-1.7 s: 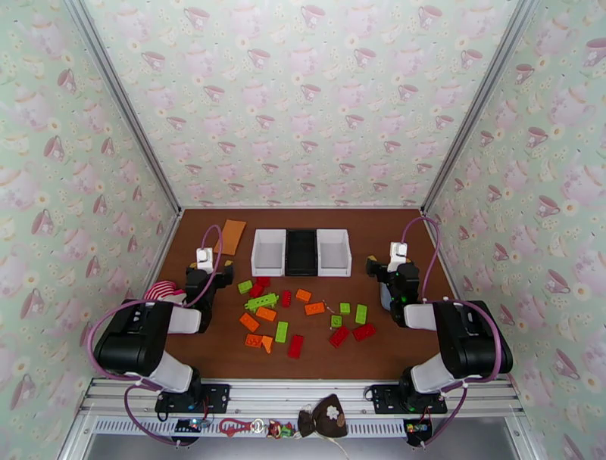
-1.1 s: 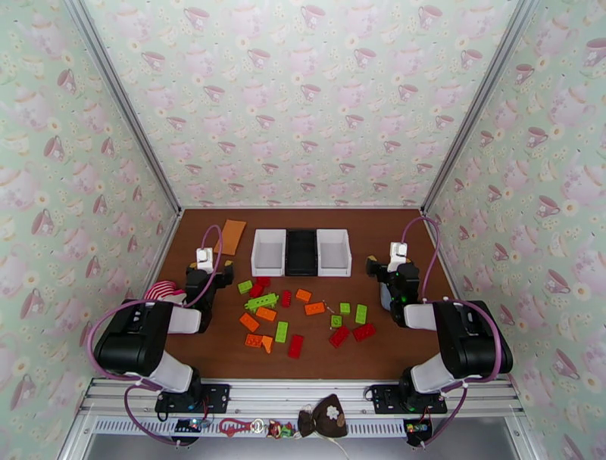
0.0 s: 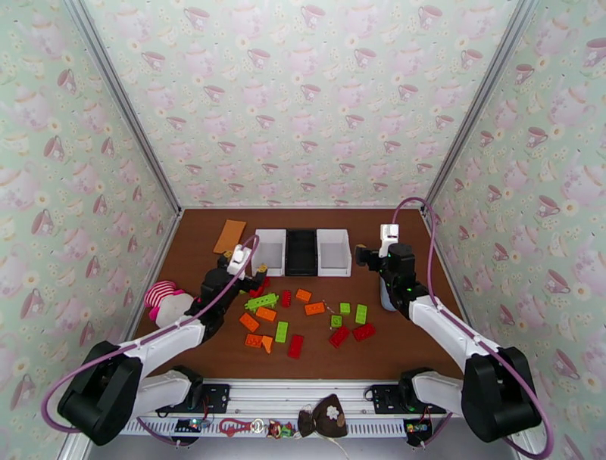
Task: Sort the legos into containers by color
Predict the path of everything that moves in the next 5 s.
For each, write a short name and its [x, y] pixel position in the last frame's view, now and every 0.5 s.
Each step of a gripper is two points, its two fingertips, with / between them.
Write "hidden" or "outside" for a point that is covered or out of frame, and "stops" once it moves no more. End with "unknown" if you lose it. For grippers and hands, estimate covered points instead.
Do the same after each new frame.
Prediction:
left gripper: [227, 252]/[265, 266] [264, 307]/[290, 301] [279, 332]/[301, 319] [280, 337]/[302, 325] [281, 340]/[303, 328] [283, 335]/[306, 319] [283, 327]/[303, 310] [282, 319]/[301, 300] [265, 304]/[281, 293] [257, 296]/[270, 288] [253, 294]/[266, 286]
right gripper: [359, 246]/[399, 244] [341, 289]/[364, 282] [335, 307]/[350, 300] [337, 310]/[350, 304] [337, 308]/[348, 302] [332, 286]/[343, 280] [330, 272]/[340, 264] [327, 258]/[337, 248] [322, 282]/[317, 267] [319, 289]/[309, 272] [319, 285]/[309, 267]

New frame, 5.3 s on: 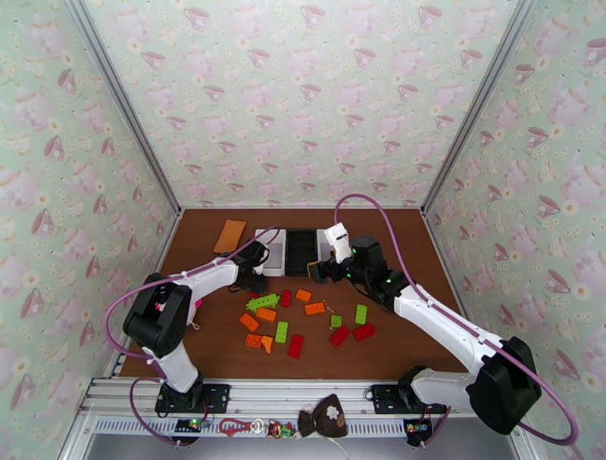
small red lego: [255, 292] [256, 289] [258, 281] [265, 269] [272, 258] [275, 254] stops
left gripper: [252, 292]/[264, 286] [254, 291]/[264, 285] [257, 283]/[267, 276] [266, 267]/[274, 259] [275, 252]/[282, 242] [275, 255]/[282, 241] [265, 269]/[275, 253] [254, 281]/[266, 263] [256, 287]/[269, 268] [260, 294]/[275, 275] [264, 297]/[280, 278]
right gripper: [318, 282]/[310, 264] [319, 281]/[309, 263] [318, 278]/[309, 260] [319, 275]/[310, 256] [319, 271]/[310, 252] [314, 282]/[305, 265] [304, 299]/[300, 285] [295, 310]/[302, 295] [297, 306]/[307, 292] [299, 299]/[306, 289] [296, 279]/[303, 270]

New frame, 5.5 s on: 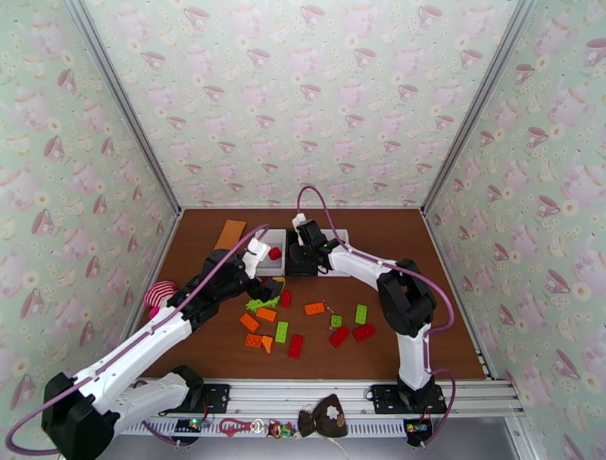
rectangular green lego: [361, 314] [361, 314] [361, 314] [361, 314] [361, 314] [360, 314] [359, 314] [355, 303] [348, 275] [337, 258] [329, 261]
left gripper: [267, 300]/[284, 280] [269, 303]/[287, 283] [280, 316]/[301, 297] [289, 326]/[312, 308] [298, 334]/[322, 319] [299, 336]/[324, 321] [299, 336]/[325, 322] [299, 335]/[324, 321] [298, 333]/[322, 318] [296, 326]/[318, 309] [289, 313]/[307, 293]
right gripper: [293, 259]/[300, 251] [293, 261]/[302, 247] [309, 275]/[313, 258] [327, 296]/[335, 282] [342, 303]/[357, 299] [347, 307]/[362, 306] [349, 310]/[363, 309] [347, 301]/[361, 300] [340, 274]/[354, 272] [330, 255]/[344, 252] [323, 253]/[337, 247]

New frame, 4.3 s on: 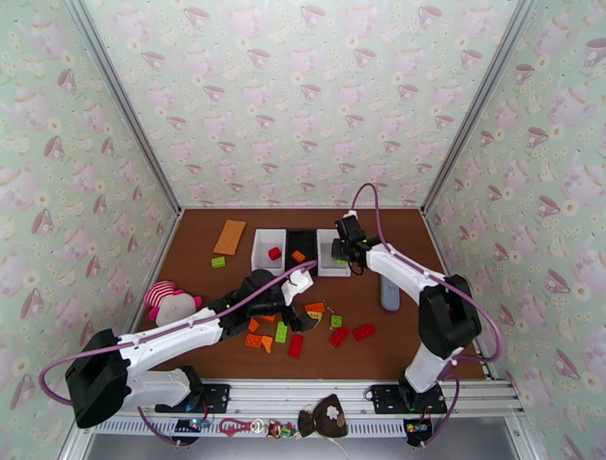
rectangular green lego: [341, 256] [331, 260] [329, 262] hidden hidden hidden hidden hidden hidden [329, 262] [329, 262]
left gripper: [297, 330]/[321, 315] [294, 320]/[315, 300] [277, 299]/[288, 279] [242, 279]/[250, 263] [228, 269]/[238, 257] [222, 263]/[233, 256] [219, 265]/[230, 260] [231, 258]/[240, 251] [268, 252]/[276, 243] [312, 251]/[320, 243] [330, 253]/[340, 243]
right gripper: [333, 256]/[347, 254] [325, 252]/[341, 249] [322, 258]/[329, 245] [308, 279]/[305, 262] [287, 285]/[280, 268] [270, 287]/[262, 269] [272, 286]/[264, 269] [281, 287]/[273, 267] [302, 281]/[295, 261] [327, 280]/[322, 260] [338, 283]/[333, 263]

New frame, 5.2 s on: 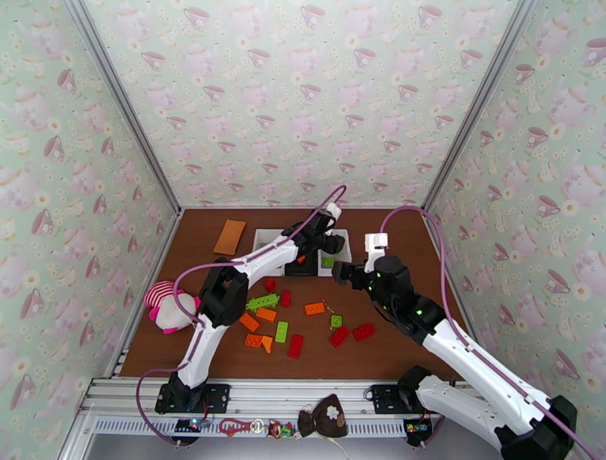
left gripper: [332, 253]/[344, 241] [316, 265]/[329, 251] [280, 287]/[293, 281] [271, 289]/[282, 285] [268, 288]/[280, 284] [266, 280]/[277, 276] [267, 262]/[277, 257] [269, 260]/[279, 254] [268, 272]/[280, 264] [268, 285]/[281, 275] [265, 297]/[281, 284]
right gripper: [339, 284]/[334, 263] [331, 287]/[325, 268] [309, 294]/[300, 274] [302, 294]/[292, 275] [301, 293]/[292, 274] [301, 292]/[292, 272] [296, 284]/[287, 265] [297, 284]/[290, 266] [303, 289]/[297, 271] [309, 293]/[303, 276] [309, 299]/[308, 283]

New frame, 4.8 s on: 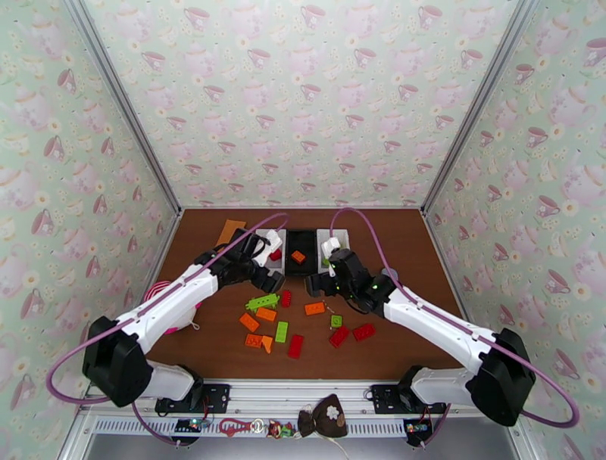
rectangular orange lego: [314, 309] [314, 309] [314, 309] hidden hidden hidden hidden [299, 255] stops
left gripper: [268, 292]/[282, 280] [262, 303]/[279, 289] [255, 315]/[276, 298] [255, 316]/[276, 299] [255, 316]/[276, 299] [256, 312]/[277, 293] [258, 309]/[279, 287] [261, 307]/[281, 286] [272, 310]/[292, 292] [281, 313]/[302, 296] [285, 326]/[308, 314]
right gripper: [312, 295]/[307, 278] [306, 304]/[310, 289] [301, 313]/[313, 301] [304, 315]/[314, 304] [304, 313]/[314, 302] [297, 283]/[306, 273] [290, 256]/[301, 248] [287, 252]/[302, 246] [304, 266]/[302, 248] [330, 281]/[327, 265] [346, 304]/[351, 291]

